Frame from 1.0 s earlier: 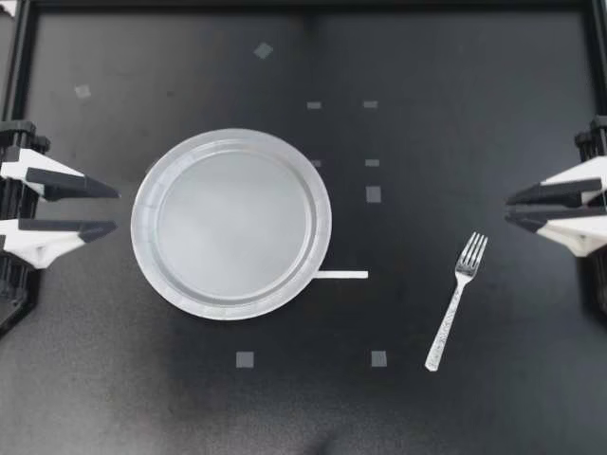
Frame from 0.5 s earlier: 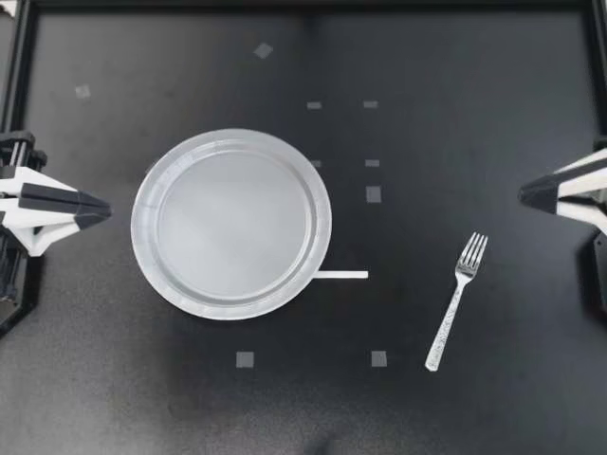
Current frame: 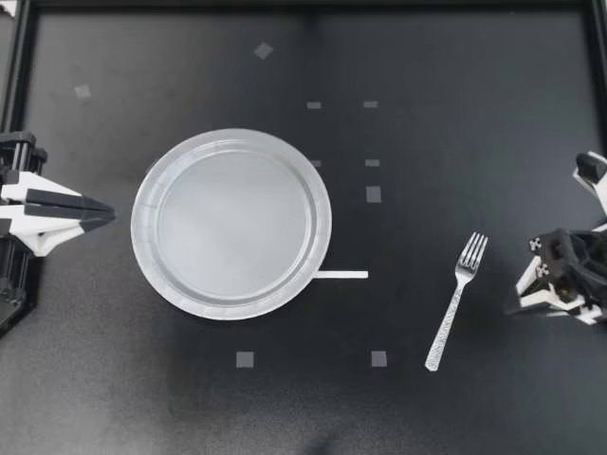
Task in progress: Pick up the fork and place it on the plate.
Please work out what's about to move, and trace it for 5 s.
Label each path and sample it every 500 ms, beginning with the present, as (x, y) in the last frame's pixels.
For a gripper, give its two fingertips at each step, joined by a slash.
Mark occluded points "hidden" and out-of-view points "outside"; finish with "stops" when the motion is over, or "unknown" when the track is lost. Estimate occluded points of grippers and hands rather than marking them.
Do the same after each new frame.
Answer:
silver metal fork: (456, 299) (456, 299) (456, 299) (456, 299) (456, 299) (457, 300) (456, 300) (397, 240) (318, 178) (251, 143) (221, 137)
robot's left gripper: (107, 215)/(107, 215) (110, 222)/(110, 222) (110, 224)/(110, 224) (110, 226)/(110, 226) (110, 229)/(110, 229) (104, 229)/(104, 229) (100, 228)/(100, 228) (99, 226)/(99, 226) (141, 210)/(140, 213) (179, 184)/(177, 234) (181, 180)/(178, 230)
robot's right gripper: (504, 302)/(522, 313) (444, 289)/(478, 310) (443, 298)/(480, 318) (440, 294)/(477, 315) (444, 286)/(471, 301) (450, 290)/(477, 304) (458, 294)/(468, 299) (400, 246)/(403, 247) (332, 178)/(332, 174) (251, 143)/(250, 138) (209, 135)/(208, 130)

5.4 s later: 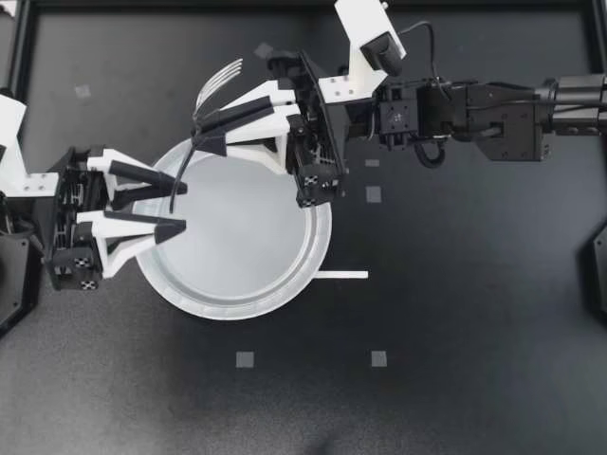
silver metal fork: (196, 133) (200, 136) (198, 143) (175, 227) (176, 247) (184, 247) stops
robot's left gripper: (181, 188)/(179, 230) (172, 206)/(172, 212) (166, 209)/(165, 216) (118, 288)/(121, 293) (127, 288)/(130, 293) (130, 289)/(133, 294) (129, 288)/(134, 297) (125, 280)/(142, 305) (151, 249)/(162, 293) (175, 182)/(173, 227) (194, 208)/(194, 210)
robot's right gripper: (199, 131)/(198, 126) (201, 133)/(200, 128) (223, 180)/(216, 119) (307, 192)/(311, 137) (313, 198)/(314, 146) (311, 201)/(312, 152) (311, 200)/(312, 151) (311, 200)/(312, 152) (315, 202)/(311, 151) (322, 207)/(317, 185) (332, 223)/(330, 218)

